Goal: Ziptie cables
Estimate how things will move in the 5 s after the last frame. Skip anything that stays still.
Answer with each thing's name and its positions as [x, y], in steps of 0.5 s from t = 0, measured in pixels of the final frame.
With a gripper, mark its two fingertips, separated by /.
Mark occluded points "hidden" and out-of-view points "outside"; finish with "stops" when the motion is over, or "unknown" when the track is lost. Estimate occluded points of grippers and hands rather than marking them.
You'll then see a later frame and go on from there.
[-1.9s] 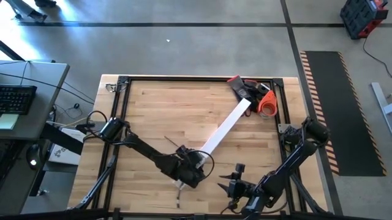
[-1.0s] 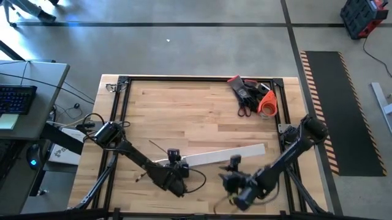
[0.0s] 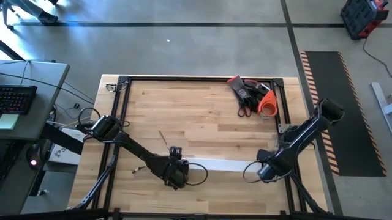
short dark cable bundle: [141, 168] [143, 166] [143, 166] [140, 170] [140, 172] [145, 173] [142, 171] [143, 171] [146, 172] stops
black zip tie: [165, 142] [167, 146] [166, 149] [156, 153] [153, 156] [155, 154] [153, 152] [154, 153] [156, 153] [160, 154] [160, 155]
robot's left gripper: [178, 158]/[176, 167] [183, 158]/[182, 168] [181, 155]/[180, 166] [164, 155]/[164, 169] [167, 159]/[168, 170] [174, 161]/[174, 170] [169, 160]/[169, 169] [173, 161]/[173, 170] [175, 159]/[176, 169] [179, 160]/[180, 169] [178, 162]/[178, 171]
robot's right gripper: [274, 160]/[274, 159] [262, 163]/[262, 163] [263, 161]/[263, 161] [261, 162]/[261, 162] [261, 164]/[261, 164] [245, 168]/[245, 168] [272, 154]/[272, 154] [255, 160]/[255, 160] [263, 161]/[263, 161] [253, 159]/[253, 159] [259, 154]/[259, 154]

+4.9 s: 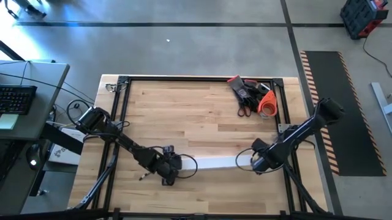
long white box: [209, 163] [210, 163] [205, 163] [201, 163] stops
short dark cable bundle: [148, 174] [151, 174] [148, 173] [145, 172] [145, 169] [145, 166] [147, 165] [146, 168] [147, 169] stops
black zip tie: [159, 155] [162, 155] [156, 155] [150, 156] [149, 155] [150, 153] [151, 152] [151, 154] stops
robot's left gripper: [177, 161]/[177, 171] [184, 161]/[184, 171] [179, 157]/[178, 169] [161, 160]/[162, 173] [157, 164]/[160, 176] [159, 156]/[161, 168] [164, 152]/[165, 165] [163, 158]/[163, 168] stops
robot's right gripper: [265, 151]/[265, 151] [250, 154]/[250, 154] [252, 155]/[252, 155] [253, 157]/[253, 157] [252, 157]/[252, 157] [252, 157]/[252, 157] [252, 157]/[252, 157] [247, 156]/[247, 156] [246, 153]/[246, 153] [250, 154]/[250, 154] [248, 155]/[248, 155]

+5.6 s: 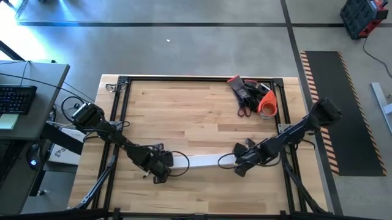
long white box: [200, 161] [199, 161] [196, 161] [197, 159] [199, 156] [201, 153] [203, 155] [205, 153] stops
short dark cable bundle: [150, 171] [150, 171] [146, 168] [146, 166] [149, 164] [151, 161] [153, 163] [154, 159] stops
black zip tie: [153, 156] [152, 156] [147, 156] [147, 155] [149, 153] [151, 151] [153, 152] [154, 150] stops
robot's left gripper: [168, 159]/[168, 168] [166, 159]/[166, 170] [161, 154]/[162, 166] [150, 162]/[150, 166] [164, 160]/[164, 160] [160, 154]/[160, 154] [166, 155]/[166, 155] [166, 153]/[166, 153] [171, 157]/[171, 157] [171, 158]/[171, 158] [164, 152]/[164, 152]
robot's right gripper: [234, 158]/[234, 158] [241, 157]/[241, 157] [251, 155]/[251, 155] [250, 163]/[250, 163] [246, 163]/[246, 163] [251, 158]/[251, 158] [246, 153]/[246, 153] [251, 149]/[251, 149] [252, 156]/[252, 156] [252, 154]/[252, 154] [256, 152]/[256, 152]

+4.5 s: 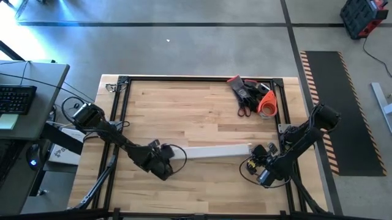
robot's left gripper: [171, 158]/[171, 158] [164, 152]/[164, 152] [164, 153]/[164, 153] [165, 154]/[165, 154] [166, 154]/[166, 154] [166, 154]/[166, 154] [166, 154]/[166, 154] [174, 157]/[174, 157] [168, 153]/[168, 153] stops
robot's right gripper: [252, 154]/[252, 154] [256, 152]/[256, 152] [253, 152]/[255, 145] [250, 152]/[249, 140] [245, 154]/[244, 142] [247, 153]/[245, 143] [248, 155]/[246, 146] [250, 155]/[248, 146] [250, 154]/[249, 144] [250, 156]/[249, 145] [251, 156]/[250, 147]

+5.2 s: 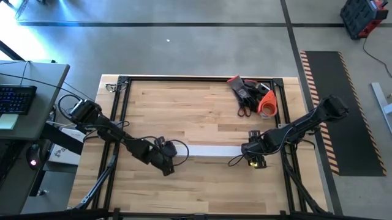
black zip tie: [160, 145] [160, 143] [161, 140] [162, 141] [162, 140] [162, 140] [164, 140] stops
robot's left gripper: [175, 155]/[175, 155] [166, 151]/[166, 151] [163, 147]/[163, 147] [161, 146]/[161, 146] [162, 147]/[162, 147] [160, 144]/[160, 144] [168, 144]/[169, 144] [161, 143]/[161, 143] [170, 143]/[170, 143] [176, 144]/[176, 144] [166, 142]/[166, 142]

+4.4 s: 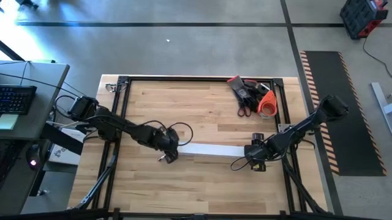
robot's left gripper: [175, 146]/[175, 146] [166, 142]/[166, 142] [175, 142]/[175, 142] [173, 142]/[173, 142] [173, 141]/[173, 141] [165, 138]/[165, 138] [155, 123]/[155, 123] [148, 112]/[148, 112] [152, 112]/[152, 112] [154, 116]/[154, 116] [156, 123]/[156, 123]
robot's right gripper: [250, 158]/[250, 149] [250, 157]/[250, 149] [251, 158]/[251, 149] [250, 158]/[250, 149] [252, 157]/[252, 148] [254, 157]/[255, 145] [251, 150]/[251, 145] [254, 139]/[253, 138] [256, 131]/[255, 131] [247, 126]/[247, 126] [247, 124]/[247, 124]

